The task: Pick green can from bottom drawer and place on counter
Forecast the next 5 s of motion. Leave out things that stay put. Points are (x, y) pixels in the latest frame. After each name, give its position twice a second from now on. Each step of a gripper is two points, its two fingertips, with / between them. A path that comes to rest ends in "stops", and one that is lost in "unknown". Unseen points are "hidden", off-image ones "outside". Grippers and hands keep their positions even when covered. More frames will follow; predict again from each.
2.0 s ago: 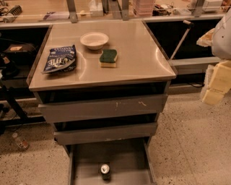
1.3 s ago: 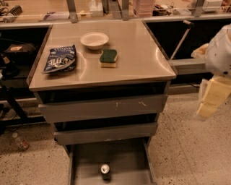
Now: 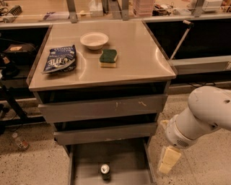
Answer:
robot gripper: (161, 173)/(161, 122) (153, 177)/(154, 132) (146, 177)/(150, 137) (140, 179)/(145, 141) (133, 183)/(137, 148) (127, 184)/(130, 153) (126, 184)/(129, 156) (123, 184)/(128, 156) (120, 183)/(126, 156) (118, 183)/(125, 156) (112, 182)/(120, 155)

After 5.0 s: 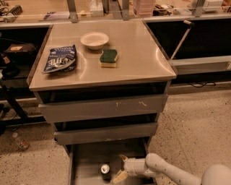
green can: (105, 172) (105, 172) (105, 172) (105, 172) (105, 172) (105, 172) (105, 172) (105, 172) (106, 169) (108, 167) (111, 169)
robot gripper: (112, 182)/(120, 155) (104, 180)/(112, 153) (102, 181)/(109, 153) (102, 183)/(110, 156) (102, 184)/(110, 157) (100, 180)/(107, 160) (100, 176)/(105, 163) (100, 175)/(104, 162) (100, 172)/(105, 160) (101, 171)/(107, 158) (104, 173)/(110, 159)

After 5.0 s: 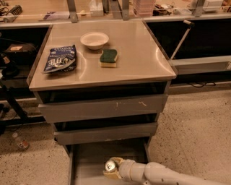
green can: (111, 169) (112, 165) (118, 156) (124, 149) (130, 142) (138, 133) (143, 126) (146, 115) (153, 95) (159, 80) (164, 73)
robot gripper: (104, 173)/(110, 159) (105, 169)/(112, 156) (110, 159)/(117, 146) (116, 152)/(123, 139) (121, 145)/(130, 131) (128, 135)/(138, 122) (133, 129)/(143, 115) (136, 117)/(147, 102) (141, 97)/(154, 82) (146, 83)/(160, 66) (151, 77)/(165, 59)

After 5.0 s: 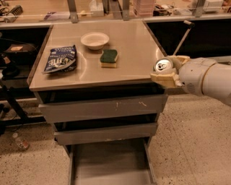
green can: (164, 73) (163, 59) (161, 41) (157, 39) (155, 37) (152, 43) (151, 48) (148, 49) (145, 51) (143, 52) (142, 53)
robot gripper: (151, 77)/(165, 59) (150, 61)/(164, 44) (149, 42)/(163, 26) (146, 37)/(160, 25) (145, 34)/(157, 23) (143, 39)/(153, 30) (141, 43)/(151, 35) (138, 44)/(148, 36) (136, 44)/(145, 37) (135, 46)/(144, 39) (135, 46)/(143, 40)

